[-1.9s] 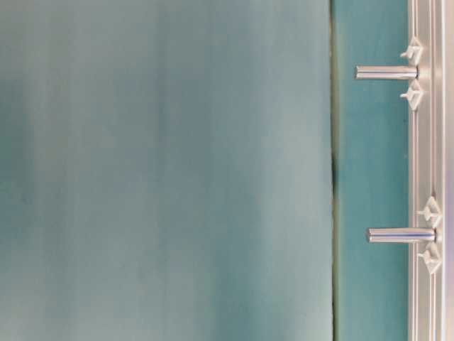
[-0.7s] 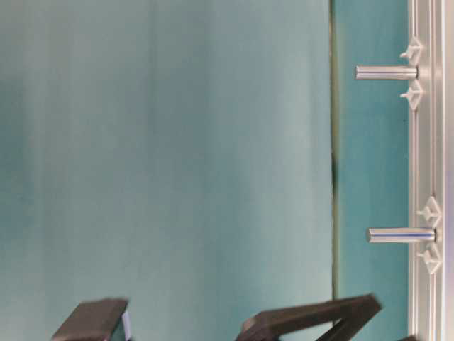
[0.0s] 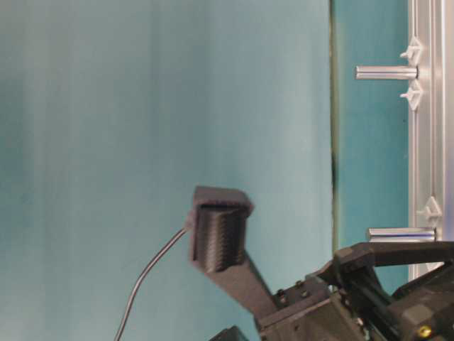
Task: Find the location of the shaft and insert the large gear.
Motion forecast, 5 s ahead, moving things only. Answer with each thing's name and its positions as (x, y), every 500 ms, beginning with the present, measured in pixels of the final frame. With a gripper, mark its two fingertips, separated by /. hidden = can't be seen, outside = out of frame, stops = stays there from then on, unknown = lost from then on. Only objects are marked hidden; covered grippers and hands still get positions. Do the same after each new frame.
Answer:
large blue gear: hidden hidden hidden hidden hidden hidden hidden (258, 138) (314, 103) (358, 77) (357, 63)
black robot gripper: outside outside outside outside outside outside outside (252, 143)/(243, 136) (309, 102)/(299, 103) (356, 72)/(346, 77) (353, 57)/(345, 64)

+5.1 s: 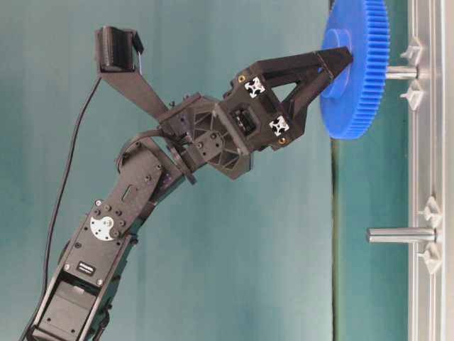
large blue gear: (355, 60) (352, 59) (350, 73) (350, 76) (369, 90) (361, 81) (355, 70) (355, 69) (370, 70) (396, 70) (401, 71)
black robot gripper: (350, 54)/(343, 61) (346, 52)/(340, 60) (346, 67)/(338, 73) (348, 68)/(337, 80) (369, 90)/(357, 96) (360, 79)/(350, 84) (353, 62)/(343, 73) (353, 60)/(343, 72) (340, 54)/(332, 63) (317, 52)/(310, 57) (306, 72)/(300, 77)

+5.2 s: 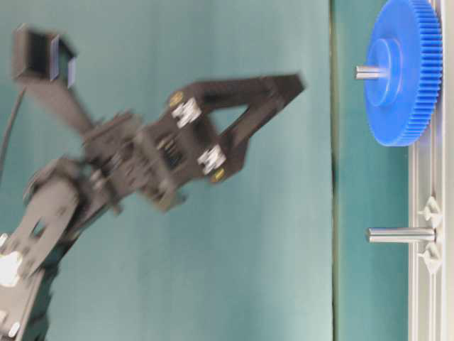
black robot gripper: (302, 80)/(296, 85) (248, 144)/(243, 150) (195, 208)/(191, 214) (164, 271)/(159, 276) (177, 294)/(174, 301) (189, 300)/(185, 308) (194, 304)/(189, 312) (192, 306)/(187, 315) (192, 307)/(188, 316) (193, 307)/(189, 318) (195, 307)/(190, 319)

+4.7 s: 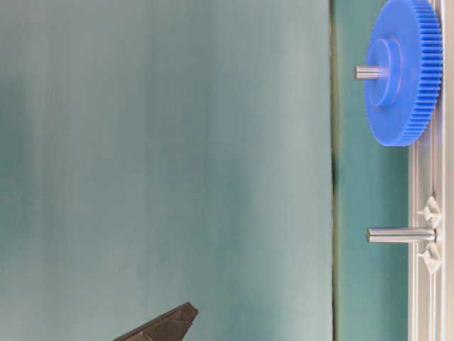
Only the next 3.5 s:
black robot gripper: (194, 307)/(189, 318) (196, 308)/(191, 320) (198, 308)/(194, 321) (203, 305)/(200, 320) (202, 301)/(198, 317) (200, 300)/(195, 315) stops

